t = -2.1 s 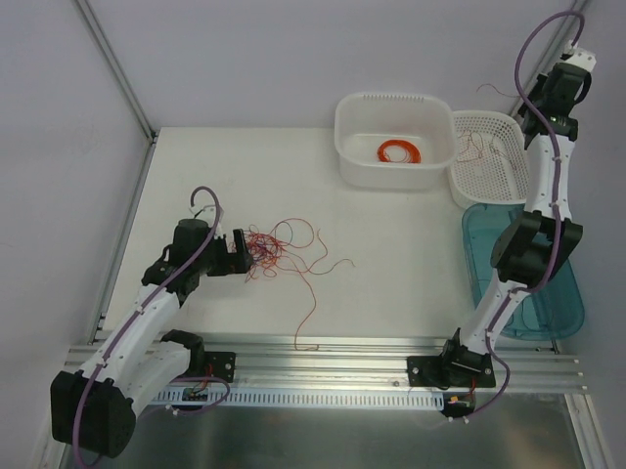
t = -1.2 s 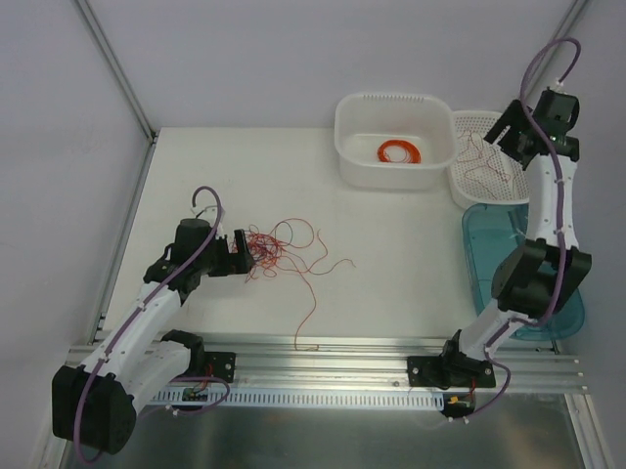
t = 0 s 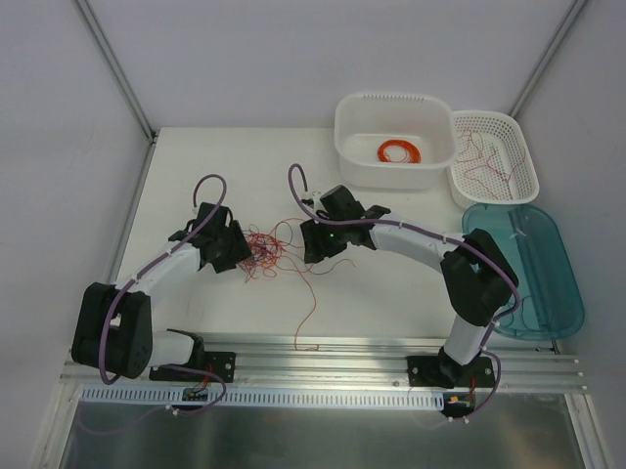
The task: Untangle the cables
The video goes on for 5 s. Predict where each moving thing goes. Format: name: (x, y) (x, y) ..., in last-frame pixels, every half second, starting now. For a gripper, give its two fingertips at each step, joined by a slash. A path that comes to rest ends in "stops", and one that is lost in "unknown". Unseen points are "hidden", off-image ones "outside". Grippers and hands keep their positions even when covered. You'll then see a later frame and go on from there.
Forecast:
orange cable tangle: (274, 257) (278, 261) (288, 265) (289, 266) (289, 259) (281, 248) (257, 240) (248, 246) (242, 246) (238, 242) (240, 237)
thin red cable: (277, 244) (282, 247) (295, 252) (295, 254) (297, 242) (326, 209) (359, 183) (345, 221) (356, 226) (387, 202) (410, 228)
thin dark purple cable: (262, 249) (268, 252) (280, 257) (280, 258) (280, 255) (287, 242) (278, 229) (263, 247) (256, 258) stops
thin dark purple cable: (261, 251) (267, 254) (279, 259) (278, 260) (278, 258) (287, 245) (279, 229) (265, 251) (259, 262) (261, 263) (256, 260)
robot's left gripper: (235, 264)/(252, 256) (254, 264)/(256, 263) (264, 266)/(266, 266) (265, 268)/(267, 268) (258, 270)/(259, 269) (250, 256)/(252, 255) (206, 248)/(208, 247) (201, 256)/(205, 256) (196, 261)/(199, 260) (189, 244)/(191, 243) (191, 237)/(194, 235)
robot's right gripper: (306, 261)/(318, 254) (291, 244)/(300, 238) (282, 244)/(290, 237) (288, 248)/(288, 247) (313, 216)/(313, 216) (377, 172)/(377, 172) (441, 142)/(441, 142) (400, 216)/(400, 216) (467, 161)/(467, 161) (505, 154)/(505, 154) (515, 149)/(515, 149)

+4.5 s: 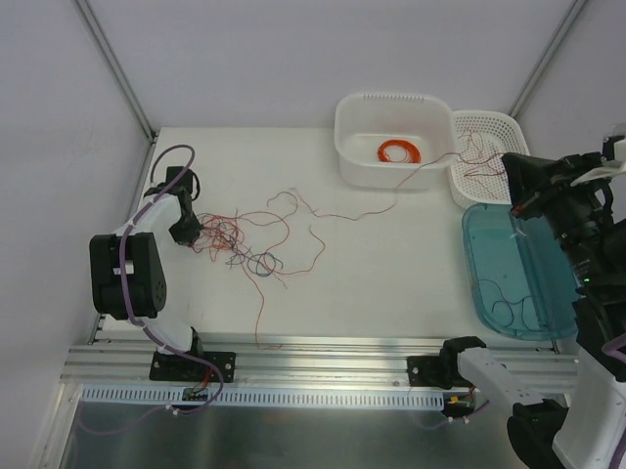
thin red cable: (389, 200) (412, 229) (381, 229) (334, 263) (326, 266) (324, 264) (329, 248) (336, 240) (338, 243) (346, 242) (344, 249)
robot's left gripper: (188, 244)/(190, 243) (192, 238)/(196, 235) (196, 252)/(225, 236) (207, 259)/(237, 250) (232, 260)/(260, 256) (265, 262)/(269, 261) (310, 240)/(311, 240) (333, 224)/(334, 224) (335, 222)/(336, 222) (335, 223)/(336, 223) (325, 228)/(336, 224)
robot's right gripper: (509, 152)/(509, 152) (507, 151)/(507, 151) (438, 193)/(438, 193) (392, 256)/(392, 256) (387, 262)/(387, 262) (380, 258)/(380, 258) (352, 236)/(352, 236) (333, 226)/(333, 226) (327, 233)/(328, 233) (323, 235)/(325, 235) (330, 239)/(330, 239)

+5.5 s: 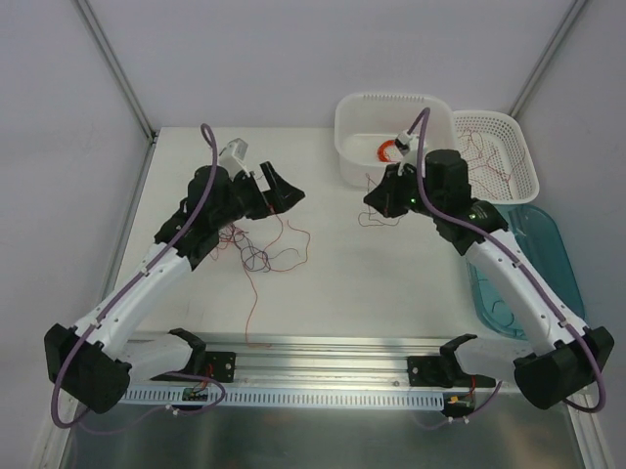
orange cable tangle: (242, 235) (242, 235) (242, 235) (242, 235) (242, 235) (242, 237) (264, 242) (295, 254) stops
thin red cable: (376, 209) (458, 177) (482, 172) (481, 174) hidden (481, 174) stops
thin dark purple cable: (256, 256) (256, 256) (256, 256) (256, 256) (256, 256) (256, 256) (274, 254) (305, 262) stops
thin dark purple cable: (254, 259) (254, 259) (254, 259) (254, 259) (254, 259) (254, 259) (274, 263) (307, 276) stops
robot's left gripper: (275, 199)/(302, 192) (215, 236)/(249, 231) (201, 249)/(237, 246) (201, 254)/(237, 248) (193, 246)/(225, 231) (196, 240)/(220, 227) (251, 249)/(253, 248) (283, 254)/(286, 253) (284, 256)/(287, 255) stops
robot's right gripper: (366, 198)/(366, 198) (450, 145)/(450, 145) (489, 145)/(489, 145) (475, 139)/(497, 156) (413, 157)/(441, 167) (331, 248)/(357, 240) (322, 268)/(347, 256) (319, 259)/(344, 253) (328, 264)/(346, 261) (329, 265)/(346, 261) (330, 262)/(333, 261)

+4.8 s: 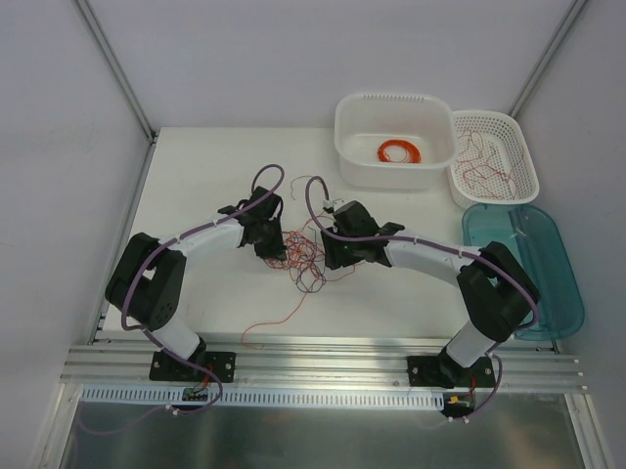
orange cable tangle: (298, 254) (299, 254) (305, 256) (289, 255) (266, 247) (259, 244) stops
thin dark purple cable: (307, 262) (312, 259) (349, 224) (393, 202) (454, 214) (480, 204) (491, 217) (497, 219) (497, 230) (495, 250) (495, 250)
thin dark purple cable: (309, 276) (309, 276) (312, 273) (297, 270) (274, 259) (267, 255) stops
robot's left gripper: (283, 258)/(286, 257) (280, 261)/(283, 260) (272, 258)/(274, 257) (244, 248)/(247, 246) (212, 235)/(216, 233) (194, 237)/(211, 225) (184, 240)/(215, 224) (199, 264)/(230, 254) (203, 263)/(234, 256) stops
robot's right gripper: (327, 263)/(338, 259) (336, 257)/(336, 257) (397, 179)/(397, 179) (467, 167)/(467, 167) (516, 166)/(516, 166) (556, 170)/(556, 170) (559, 163)/(559, 163) (606, 150)/(606, 150) (606, 192)/(606, 192) (540, 238)/(566, 257) (471, 220)/(495, 230)

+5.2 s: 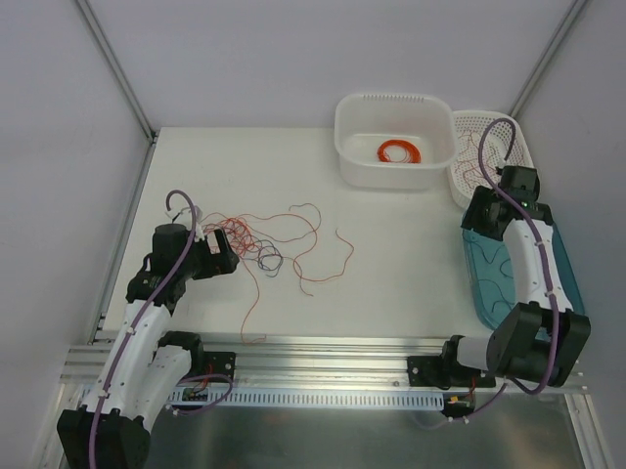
thin dark purple cable: (495, 250) (495, 250) (495, 250) (495, 250) (495, 250) (498, 249) (504, 251) (502, 269) stops
robot's left gripper: (204, 262)/(237, 257) (202, 262)/(235, 257) (201, 262)/(234, 257) (201, 262)/(234, 256) (201, 262)/(234, 256) (201, 262)/(234, 256) (201, 262)/(234, 256) (201, 263)/(234, 256) (211, 267)/(242, 255) (220, 261)/(243, 248) (257, 249)/(258, 248)
robot's right gripper: (465, 226)/(481, 232) (461, 231)/(470, 234) (468, 234)/(475, 235) (485, 224)/(493, 232) (473, 236)/(479, 247) (478, 244)/(478, 244) (526, 238)/(526, 238) (505, 253)/(517, 278) (441, 213)/(473, 229) (367, 257)/(396, 251) (320, 283)/(347, 269)

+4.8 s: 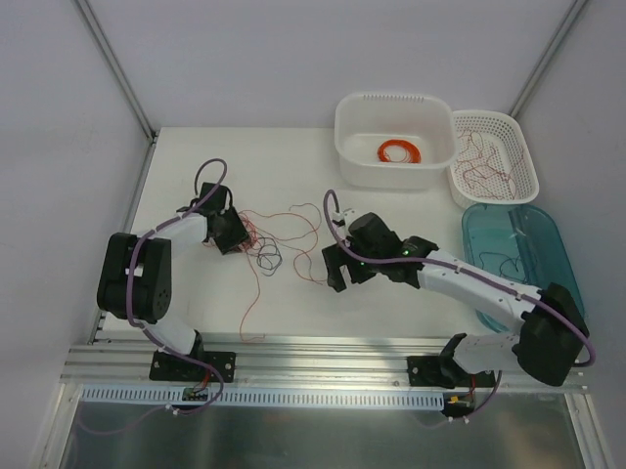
orange cable tangle: (260, 243) (289, 247) (297, 248) (300, 250) (300, 246) (292, 236) (263, 234) (253, 232) stops
thin dark purple cable: (266, 255) (297, 267) (304, 270) (306, 271) (311, 261) (319, 233) (317, 227) (303, 243) (308, 247) (316, 250) (317, 248)
robot's left gripper: (241, 249)/(251, 243) (284, 257)/(286, 256) (292, 257)/(293, 256) (290, 259)/(293, 257) (278, 254)/(287, 249) (255, 242)/(264, 235) (216, 238)/(226, 227) (212, 236)/(221, 227) (210, 245)/(231, 230) (230, 253)/(254, 244) (228, 273)/(252, 262)
robot's right gripper: (330, 281)/(358, 267) (308, 278)/(333, 263) (306, 286)/(320, 275) (311, 273)/(311, 273) (354, 227)/(354, 227) (435, 200)/(435, 200) (491, 195)/(491, 195) (436, 230)/(436, 230) (408, 268)/(434, 267) (337, 262)/(353, 247) (302, 252)/(313, 236)

